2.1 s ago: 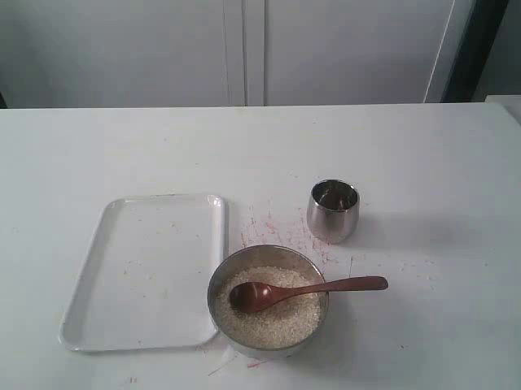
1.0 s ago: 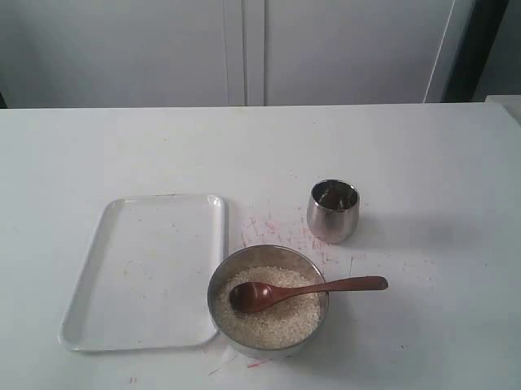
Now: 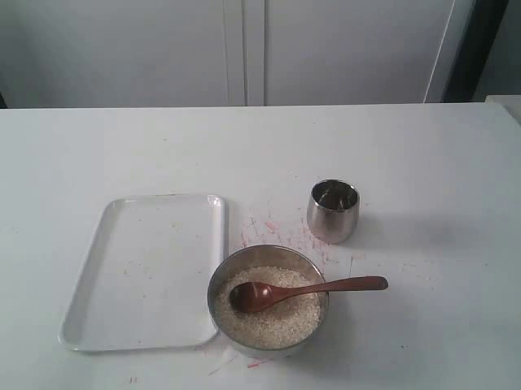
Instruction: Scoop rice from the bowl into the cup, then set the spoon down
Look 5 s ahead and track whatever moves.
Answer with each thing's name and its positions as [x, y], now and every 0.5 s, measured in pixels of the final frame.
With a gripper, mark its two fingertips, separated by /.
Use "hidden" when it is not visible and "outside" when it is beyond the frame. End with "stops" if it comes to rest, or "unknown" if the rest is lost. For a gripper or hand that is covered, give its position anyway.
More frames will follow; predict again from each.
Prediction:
robot's right gripper: outside outside outside outside outside outside outside [399, 123]/[399, 123] [362, 202]/[362, 202] [389, 279]/[389, 279] [390, 304]/[391, 292]

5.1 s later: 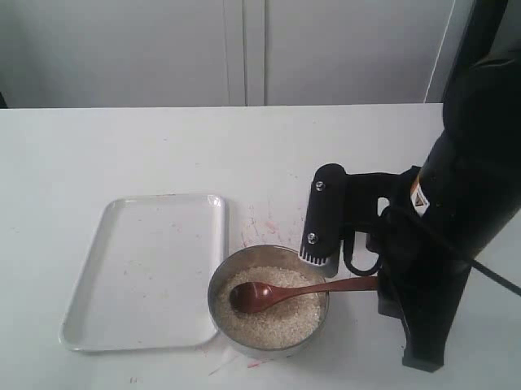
brown wooden spoon: [308, 292] [308, 292] [308, 292] [307, 293] [304, 293] [303, 293] [304, 293] [304, 293] [304, 292] [304, 291] [308, 280]
robot's right gripper: [389, 313]/[390, 281] [382, 335]/[383, 290] [383, 324]/[381, 281] [382, 316]/[378, 274] [371, 318]/[366, 277] [375, 314]/[369, 274] [372, 305]/[366, 265] [367, 307]/[361, 268] [364, 300]/[360, 273] [363, 295]/[361, 277] [372, 291]/[370, 273]

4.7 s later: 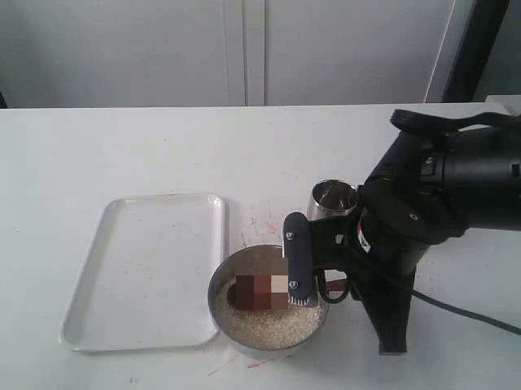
brown wooden spoon: [304, 291] [311, 273] [320, 277] [329, 282] [332, 285] [326, 289] [318, 292] [320, 291] [326, 290] [322, 290] [311, 291]
robot's right gripper: [366, 297]/[363, 279] [379, 282]/[377, 263] [414, 250]/[409, 230] [409, 252]/[402, 232] [402, 265]/[396, 245] [397, 272]/[393, 253] [389, 305]/[388, 285] [395, 300]/[396, 279] [403, 281]/[402, 260] [402, 258]/[398, 239] [380, 248]/[374, 229]

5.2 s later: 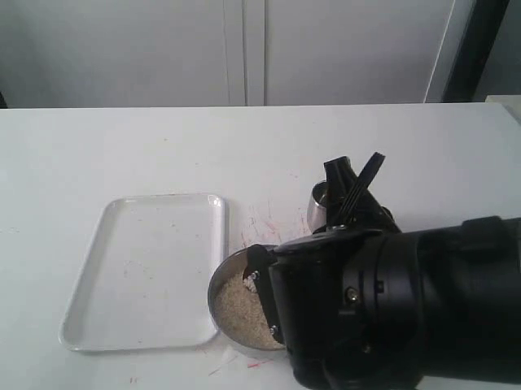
brown wooden spoon: [308, 291] [299, 297] [296, 305] [294, 309] [296, 303] [302, 294] [331, 259] [365, 218] [378, 210] [383, 206] [386, 203]
robot's right gripper: [379, 249]/[372, 230] [373, 292]/[372, 271] [374, 329]/[378, 308] [363, 357]/[371, 336] [362, 367]/[372, 347] [366, 354]/[377, 334] [388, 319]/[400, 302] [417, 267]/[430, 253] [439, 250]/[450, 235] [438, 242]/[448, 228] [438, 233]/[447, 218]

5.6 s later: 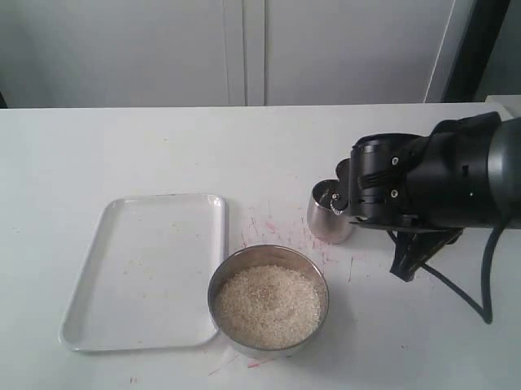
brown wooden spoon: [389, 200] [382, 202] [381, 203] [383, 203] [381, 204] [381, 204] [379, 205] [376, 206] [374, 206] [377, 206] [382, 204]
robot's right gripper: [448, 221]/[456, 205] [447, 214]/[453, 197] [449, 205]/[453, 188] [456, 201]/[459, 184] [452, 204]/[455, 186] [454, 196]/[456, 178] [452, 196]/[454, 178] [443, 197]/[443, 180] [441, 191]/[441, 174] [442, 196]/[443, 179] [444, 222]/[447, 205]

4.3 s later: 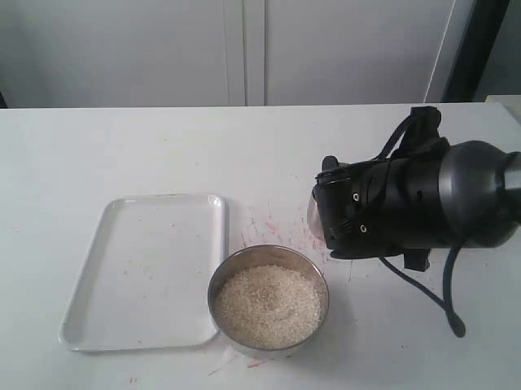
brown wooden spoon: [374, 206] [382, 205] [383, 202] [376, 205] [375, 207] [376, 208] [379, 207] [380, 206] [382, 204] [373, 197] [360, 187]
robot's right gripper: [441, 192]/[442, 175] [448, 210]/[450, 193] [448, 195]/[450, 178] [430, 181]/[431, 164] [434, 198]/[435, 181] [437, 198]/[438, 181] [440, 203]/[442, 185] [441, 206]/[444, 188] [446, 211]/[449, 193] [445, 209]/[449, 191] [349, 211]/[361, 197]

